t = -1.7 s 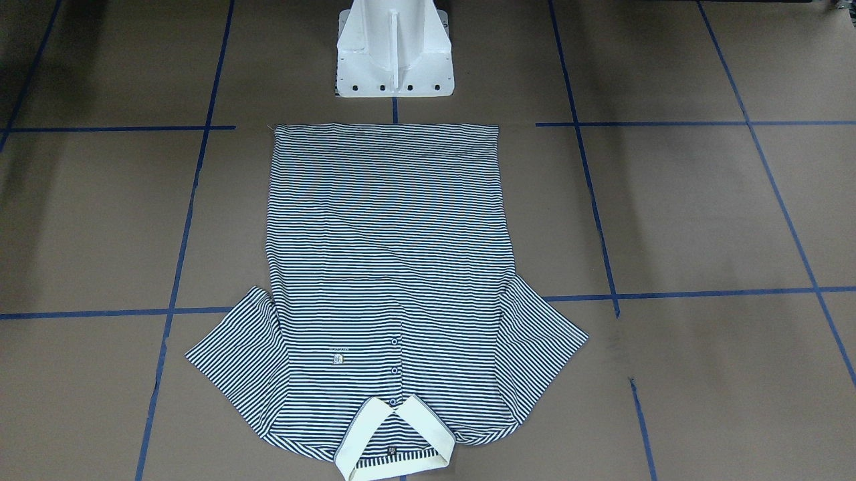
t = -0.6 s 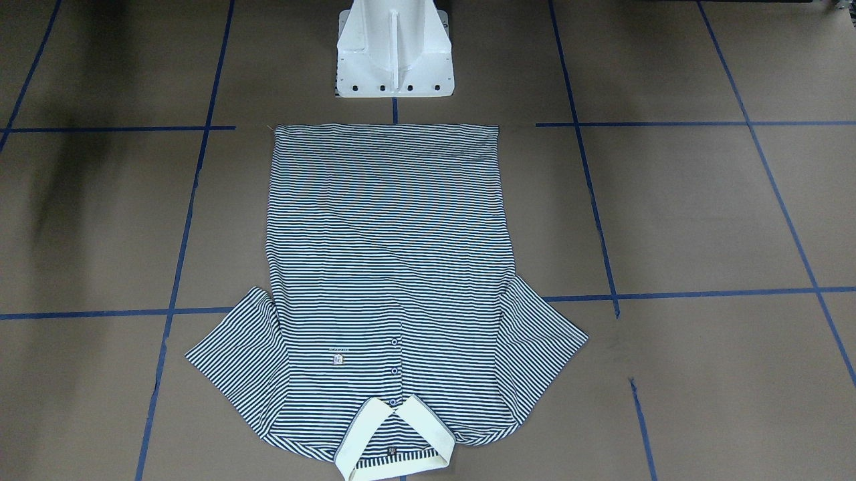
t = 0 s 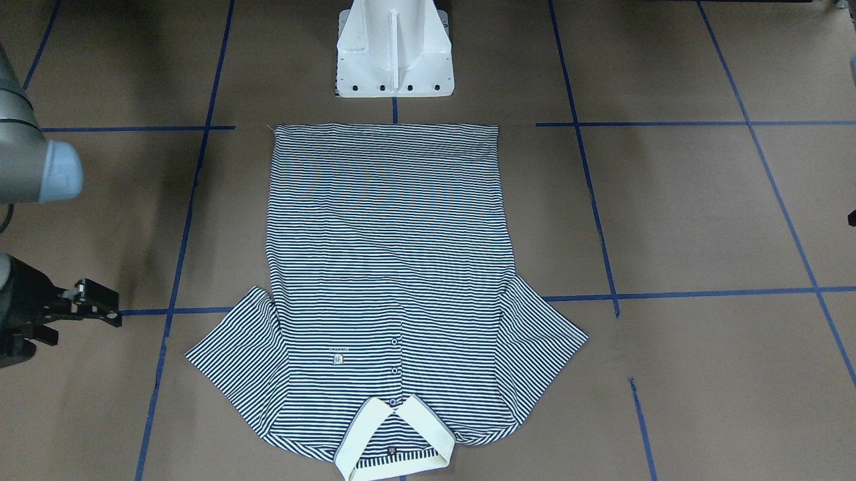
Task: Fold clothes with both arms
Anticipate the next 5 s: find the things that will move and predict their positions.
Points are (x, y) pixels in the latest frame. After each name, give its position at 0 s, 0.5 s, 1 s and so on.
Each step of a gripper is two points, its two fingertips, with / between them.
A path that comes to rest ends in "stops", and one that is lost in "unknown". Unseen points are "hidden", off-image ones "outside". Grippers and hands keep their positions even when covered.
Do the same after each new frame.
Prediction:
robot's left gripper: outside/(854, 224) outside/(850, 236) outside/(850, 237) outside/(850, 237) outside/(850, 237) outside/(851, 235) outside/(850, 235) outside/(850, 236) outside/(850, 237) outside/(850, 238) (845, 287)/(783, 273)
robot's right gripper: (119, 323)/(60, 340) (208, 358)/(153, 367) (218, 357)/(165, 365) (218, 351)/(169, 358) (219, 350)/(177, 356) (210, 353)/(194, 356) (215, 350)/(214, 350) (289, 311)/(289, 311) (346, 341)/(346, 341) (348, 352)/(332, 357) (353, 345)/(298, 354)

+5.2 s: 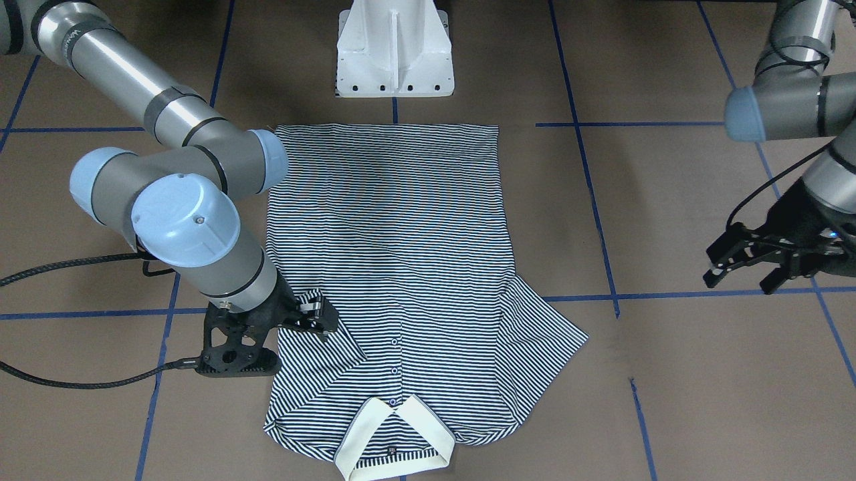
robot's left gripper: (767, 291)/(713, 284) (638, 301)/(590, 304) (597, 325)/(551, 331) (597, 334)/(552, 339) (596, 338)/(558, 343) (571, 343)/(571, 344) (558, 336)/(557, 336) (487, 344)/(486, 345) (466, 347)/(443, 352) (478, 322)/(428, 328) (555, 238)/(505, 235)
robot's right gripper: (326, 338)/(268, 341) (243, 324)/(180, 331) (230, 321)/(168, 329) (230, 321)/(168, 329) (230, 322)/(168, 329) (230, 321)/(169, 329) (230, 321)/(168, 329) (232, 319)/(170, 327) (232, 320)/(171, 329) (236, 312)/(176, 317) (260, 236)/(209, 236)

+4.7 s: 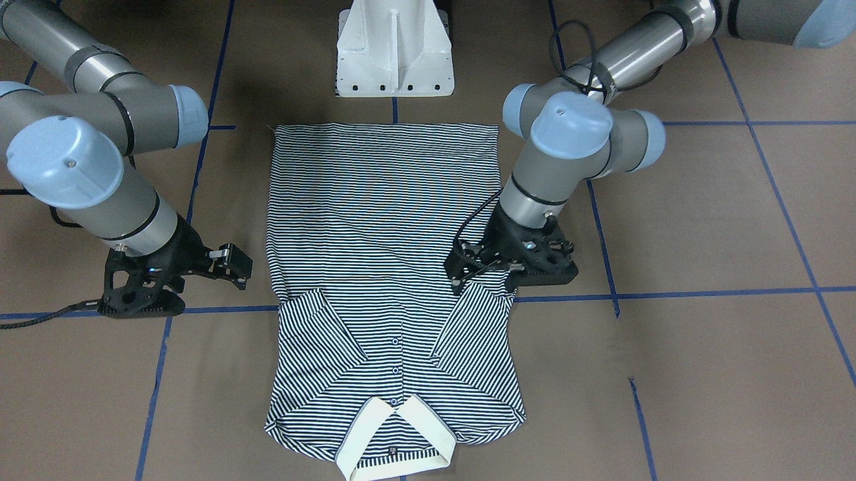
robot's left gripper: (503, 293)/(454, 295) (581, 215)/(532, 211) (600, 181)/(552, 176) (599, 178)/(551, 173) (598, 179)/(551, 174) (597, 179)/(550, 174) (596, 179)/(549, 174) (576, 176)/(532, 176) (517, 142)/(482, 150) (501, 121)/(469, 133) (501, 126)/(471, 138)
robot's right gripper: (243, 287)/(186, 290) (279, 201)/(232, 201) (305, 132)/(264, 131) (303, 128)/(263, 126) (299, 137)/(259, 134) (293, 138)/(268, 136) (285, 137)/(282, 137) stops

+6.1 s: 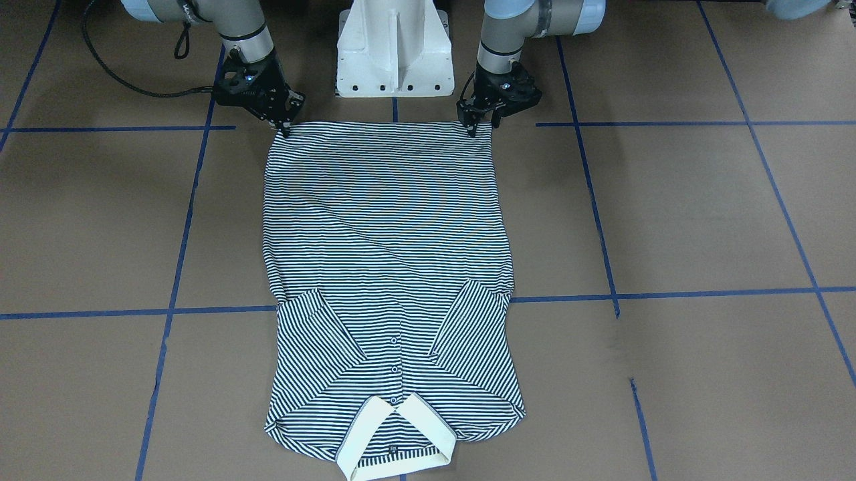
striped polo shirt: (389, 293) (389, 293) (389, 292) (393, 264) (397, 229) (402, 211) (408, 233) (413, 255) (416, 265) stops
robot's left gripper: (494, 127)/(470, 137) (482, 128)/(480, 128) (479, 121)/(478, 121) (465, 62)/(464, 62) (475, 11)/(474, 11) (491, 53)/(490, 53) (517, 118)/(517, 118) (545, 206)/(544, 206) (559, 256)/(558, 256) (552, 264)/(551, 264) (562, 269)/(561, 269)
robot's right gripper: (288, 137)/(287, 137) (288, 137)/(287, 137) (288, 134)/(287, 134) (285, 103)/(284, 103) (282, 60)/(281, 60) (292, 106)/(291, 106) (295, 194)/(293, 194) (295, 268)/(294, 268) (277, 318)/(276, 318) (290, 326)/(289, 326) (298, 327)/(297, 327)

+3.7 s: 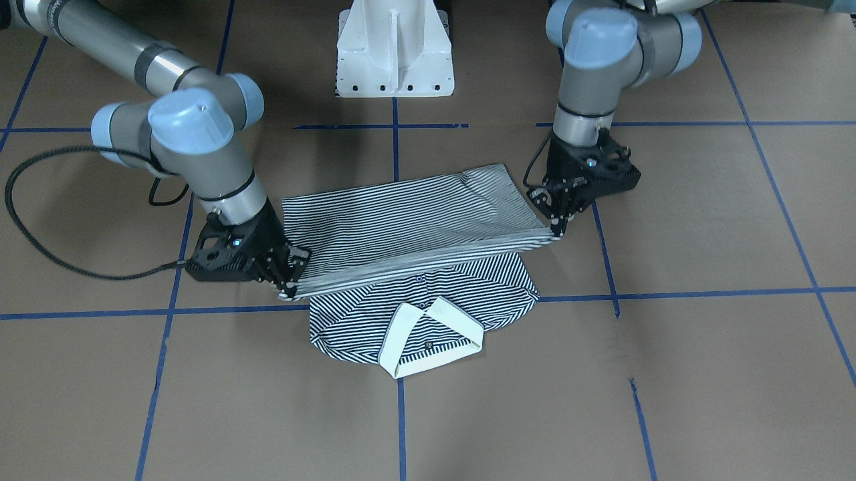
robot's left gripper: (557, 233)/(556, 233) (556, 262)/(555, 262) (555, 265)/(554, 266) (566, 271)/(565, 271) (572, 275)/(571, 275) (564, 281)/(563, 281) (559, 280)/(556, 280) (571, 260)/(530, 270) (562, 230)/(515, 239) (553, 220)/(504, 227) (550, 218)/(501, 224)
robot's right gripper: (292, 295)/(291, 295) (278, 324)/(276, 324) (296, 327)/(294, 327) (299, 327)/(297, 327) (301, 326)/(300, 326) (304, 326)/(303, 326) (312, 324)/(309, 324) (329, 306)/(285, 308) (301, 256)/(254, 254) (306, 231)/(261, 228) (313, 223)/(271, 221)

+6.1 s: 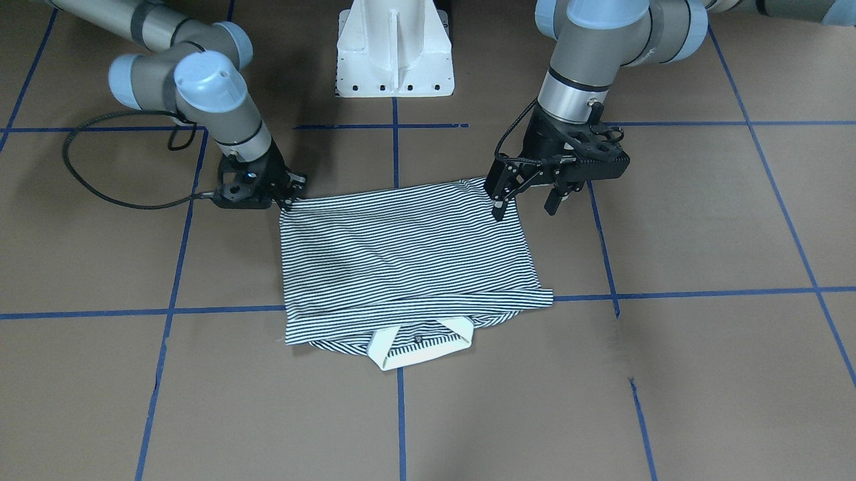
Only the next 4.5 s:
striped polo shirt: (408, 267) (374, 232) (340, 197) (324, 180) (324, 180) (324, 180) (324, 180) (325, 181) (337, 188) (349, 195)
robot's left gripper: (547, 214)/(498, 219) (546, 213)/(496, 218) (532, 205)/(484, 209) (478, 159)/(440, 172) (460, 134)/(429, 154) (460, 138)/(430, 157) (461, 143)/(433, 161) (451, 153)/(444, 158) (450, 159)/(449, 160) (475, 191)/(474, 191)
robot's right gripper: (288, 207)/(287, 207) (255, 135)/(254, 135) (257, 87)/(246, 86) (280, 114)/(241, 113) (285, 127)/(239, 128) stops

